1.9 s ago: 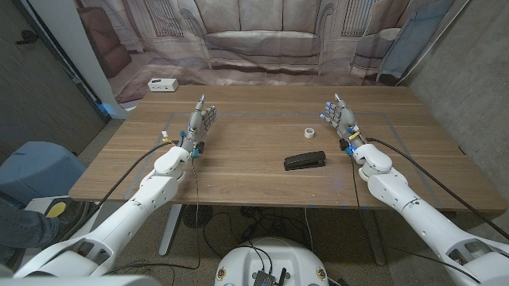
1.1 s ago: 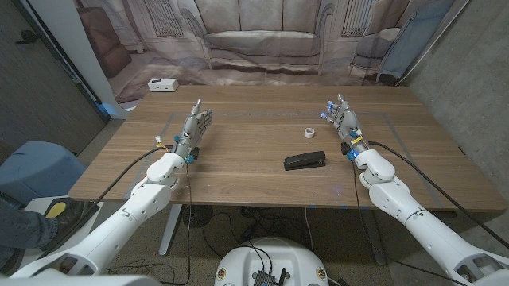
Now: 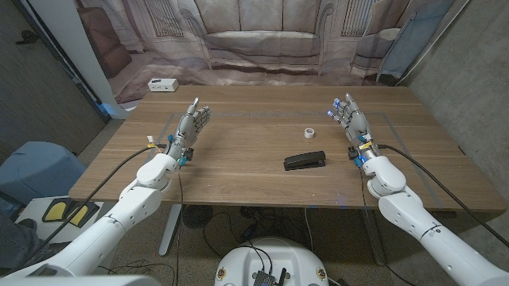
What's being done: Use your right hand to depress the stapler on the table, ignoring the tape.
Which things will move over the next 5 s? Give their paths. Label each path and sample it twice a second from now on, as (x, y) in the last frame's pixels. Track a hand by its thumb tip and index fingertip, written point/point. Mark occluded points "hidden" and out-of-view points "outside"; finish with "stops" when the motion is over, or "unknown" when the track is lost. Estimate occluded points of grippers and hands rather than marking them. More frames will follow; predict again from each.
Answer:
left robot hand: (197, 98)/(208, 107) (199, 98)/(209, 107) (201, 98)/(211, 107) (201, 98)/(212, 106) (202, 97)/(212, 105) (205, 96)/(215, 104) (206, 96)/(216, 103) (207, 95)/(218, 103) (211, 93)/(220, 101) (214, 92)/(222, 100) (216, 92)/(223, 99)
right robot hand: (348, 95)/(336, 100) (351, 96)/(340, 101) (357, 99)/(346, 103) (362, 101)/(349, 105) (365, 104)/(351, 108) (369, 108)/(356, 111) (372, 112)/(358, 113) (373, 115)/(359, 116) (374, 119)/(357, 119) (371, 124)/(355, 122) (366, 129)/(353, 126)

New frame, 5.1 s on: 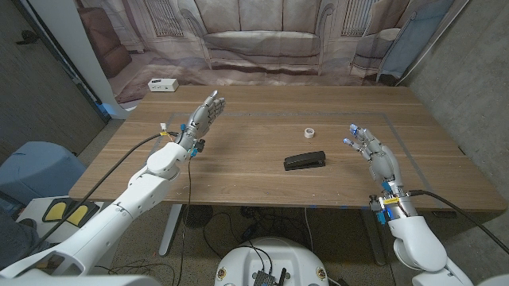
right robot hand: (365, 130)/(352, 126) (357, 132)/(349, 127) (349, 137)/(346, 128) (339, 140)/(343, 127) (329, 145)/(338, 127) (319, 150)/(332, 128) (311, 153)/(325, 129) (306, 153)/(319, 131) (303, 154)/(315, 133) (304, 153)/(313, 134) (302, 152)/(309, 135)

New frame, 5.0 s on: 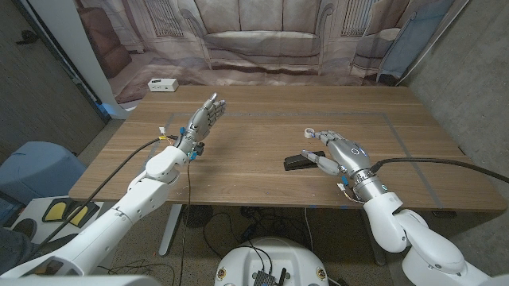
right robot hand: (302, 152)/(309, 135) (301, 154)/(309, 138) (300, 158)/(310, 142) (300, 161)/(310, 145) (300, 163)/(309, 148) (299, 165)/(309, 151) stops

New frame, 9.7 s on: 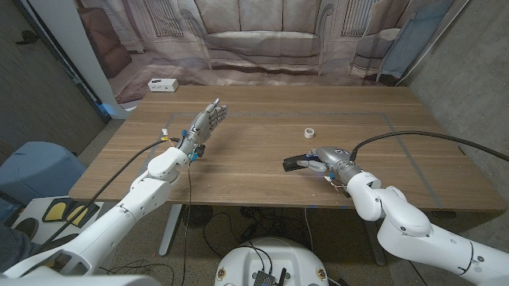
right robot hand: (297, 162)/(306, 155) (297, 163)/(306, 155) (298, 163)/(307, 155) (298, 163)/(308, 156) (299, 162)/(309, 155) (300, 159)/(310, 152) (300, 157)/(310, 148) (301, 154)/(310, 145) (301, 151)/(309, 140) (301, 146)/(309, 135) (301, 140)/(309, 130)

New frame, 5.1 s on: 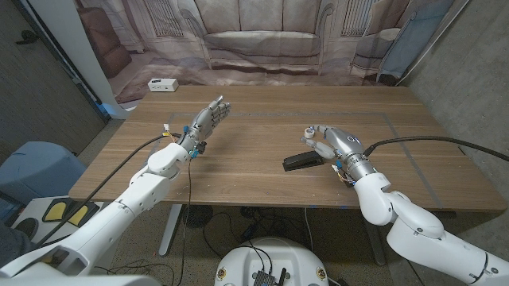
right robot hand: (301, 139)/(309, 129) (304, 133)/(310, 125) (309, 126)/(314, 121) (315, 119)/(318, 115) (319, 113)/(321, 112) (324, 109)/(320, 112) (329, 107)/(321, 112) (333, 105)/(324, 109) (335, 104)/(325, 108) stops

